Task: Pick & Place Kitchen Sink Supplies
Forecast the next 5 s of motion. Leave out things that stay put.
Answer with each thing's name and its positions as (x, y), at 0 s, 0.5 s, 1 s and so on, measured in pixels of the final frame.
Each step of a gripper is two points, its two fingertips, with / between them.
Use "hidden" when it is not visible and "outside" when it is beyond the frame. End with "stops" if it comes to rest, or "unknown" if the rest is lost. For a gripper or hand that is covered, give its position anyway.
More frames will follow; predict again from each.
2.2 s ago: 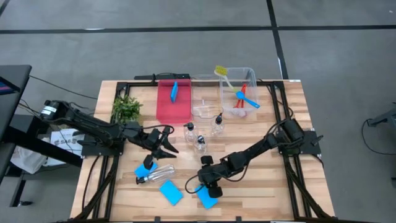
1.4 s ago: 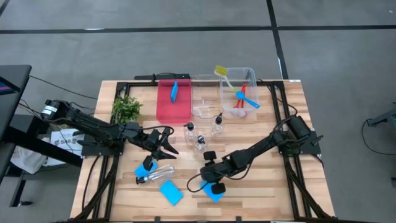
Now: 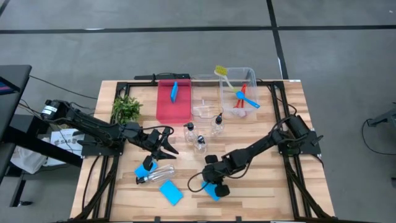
blue sponge: (212, 190) (211, 187) (208, 163) (205, 155) (202, 149) (200, 144) (198, 140) (196, 137) (195, 137) (194, 135) (193, 133)
left gripper: (179, 154)/(176, 157) (179, 154)/(176, 157) (185, 146)/(184, 150) (189, 144)/(188, 148) (189, 144)/(188, 148) (189, 141)/(188, 146) (189, 140)/(188, 146) (189, 140)/(188, 147) (189, 140)/(189, 146) stops
right gripper: (210, 183)/(213, 185) (209, 178)/(210, 181) (209, 155)/(210, 157) (208, 147)/(208, 150) (204, 141)/(204, 143) (202, 136)/(202, 139) (200, 132)/(200, 134) (198, 129)/(198, 131) (197, 128)/(197, 131) (196, 126)/(196, 128) (196, 125)/(196, 127)

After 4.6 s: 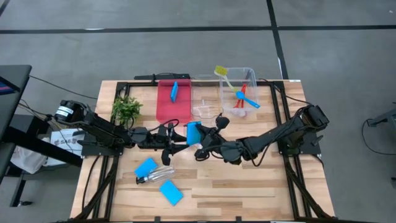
blue sponge: (194, 133) (193, 133) (192, 136) (187, 128) (179, 109) (171, 90) (171, 88) (172, 87) (169, 86) (168, 88) (168, 90)
left gripper: (189, 139)/(189, 146) (189, 137)/(190, 143) (189, 140)/(189, 142) (184, 133)/(184, 135) (176, 114)/(176, 116) (168, 94)/(168, 96) (168, 94)/(168, 96) (169, 92)/(170, 93) (166, 90)/(168, 91) stops
right gripper: (196, 124)/(196, 126) (196, 125)/(196, 128) (195, 129)/(194, 131) (195, 136)/(193, 140) (199, 150)/(197, 156) (204, 164)/(202, 172) stops

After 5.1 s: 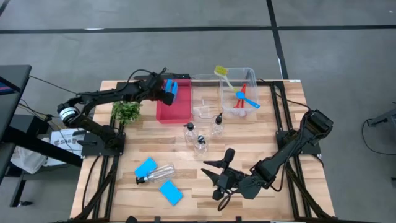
left gripper: (165, 92)/(167, 93) (165, 93)/(167, 94) (166, 94)/(168, 95) (166, 94)/(168, 95) (165, 93)/(169, 95) (164, 92)/(169, 95) (163, 92)/(169, 95) (162, 102)/(168, 107) (163, 126)/(166, 135) (164, 149)/(164, 163) (163, 153)/(164, 169)
right gripper: (203, 162)/(201, 169) (203, 162)/(201, 169) (203, 162)/(201, 169) (203, 162)/(201, 169) (203, 162)/(201, 169) (203, 162)/(201, 169) (203, 162)/(201, 169) (201, 165)/(200, 172) (197, 173)/(197, 180) (192, 181)/(194, 188) (186, 185)/(189, 192)

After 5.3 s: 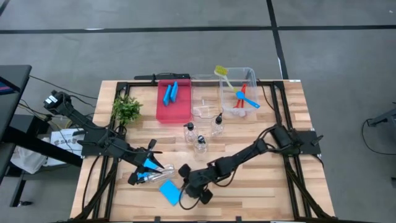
blue sponge: (171, 193) (171, 193) (170, 191) (171, 187) (171, 187) (176, 198) (190, 184) (198, 169) (199, 156) stops
left gripper: (163, 152)/(165, 168) (166, 156)/(168, 166) (173, 164)/(171, 168) (173, 166)/(171, 170) (173, 166)/(171, 170) (173, 166)/(171, 170) (174, 165)/(173, 170) (176, 159)/(176, 163) (180, 147)/(181, 152) (185, 149)/(185, 154) (190, 151)/(189, 157)
right gripper: (181, 188)/(186, 194) (179, 194)/(184, 200) (175, 193)/(179, 199) (176, 189)/(178, 193) (177, 188)/(178, 191) (183, 199)/(184, 201) (193, 189)/(193, 191) (199, 177)/(198, 178) (198, 164)/(197, 166) stops

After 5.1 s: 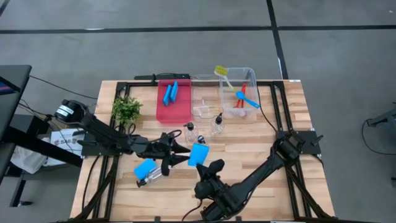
left gripper: (191, 151)/(190, 157) (191, 152)/(191, 159) (191, 151)/(191, 158) (191, 151)/(191, 158) (191, 152)/(192, 155) (192, 152)/(192, 154) stops
right gripper: (197, 163)/(196, 165) (197, 163)/(196, 165) (196, 163)/(194, 165) (194, 163)/(192, 165) (194, 162)/(192, 165) (197, 171)/(194, 175) (200, 181)/(199, 188) (201, 180)/(199, 187) (202, 179)/(199, 186) (197, 189)/(193, 195) (199, 204)/(195, 210)

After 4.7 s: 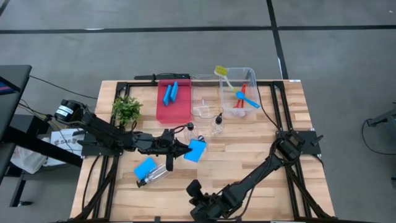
blue sponge: (195, 151) (194, 153) (194, 154) (180, 132) (177, 108) (176, 97) (177, 94) (178, 92) (179, 92) (181, 94) (181, 95)
left gripper: (192, 149)/(192, 151) (192, 151)/(192, 152) (192, 152)/(192, 153) (177, 131)/(177, 133) (174, 107)/(174, 108) (173, 95)/(174, 97) (175, 93)/(176, 95) (176, 91)/(178, 92) (177, 91)/(179, 92) (179, 93)/(181, 94) (179, 94)/(181, 95)
right gripper: (194, 195)/(189, 201) (203, 210)/(199, 216) (215, 172)/(215, 173) (222, 164)/(222, 165) (220, 160)/(220, 161) stops

